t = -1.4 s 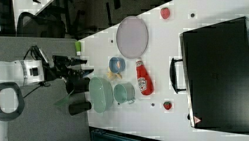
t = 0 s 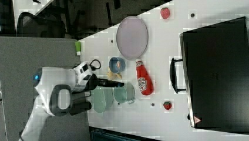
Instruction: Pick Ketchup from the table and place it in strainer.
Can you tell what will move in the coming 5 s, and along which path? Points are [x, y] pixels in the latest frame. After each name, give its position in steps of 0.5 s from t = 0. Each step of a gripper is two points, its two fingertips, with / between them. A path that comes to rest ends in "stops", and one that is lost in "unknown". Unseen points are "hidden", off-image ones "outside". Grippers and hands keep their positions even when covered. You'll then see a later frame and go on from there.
red ketchup bottle: [144, 79] [144, 79] [144, 79] [144, 77] [142, 77] [140, 77] [116, 76] [95, 78] [91, 86] [87, 93] [95, 93]
robot gripper: [124, 85]/[119, 83] [131, 82]/[126, 81] [138, 80]/[133, 79] [147, 82]/[141, 81] [150, 84]/[144, 83] [147, 85]/[141, 83] [124, 85]/[119, 83] [104, 87]/[99, 85] [99, 94]/[95, 92] [94, 100]/[90, 99] [98, 101]/[94, 99]

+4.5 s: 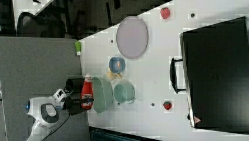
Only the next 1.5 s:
red ketchup bottle: [87, 93] [94, 93] [100, 93] [101, 95]
robot gripper: [93, 100]/[90, 99] [97, 101]/[93, 99] [100, 100]/[95, 99] [97, 96]/[93, 95]

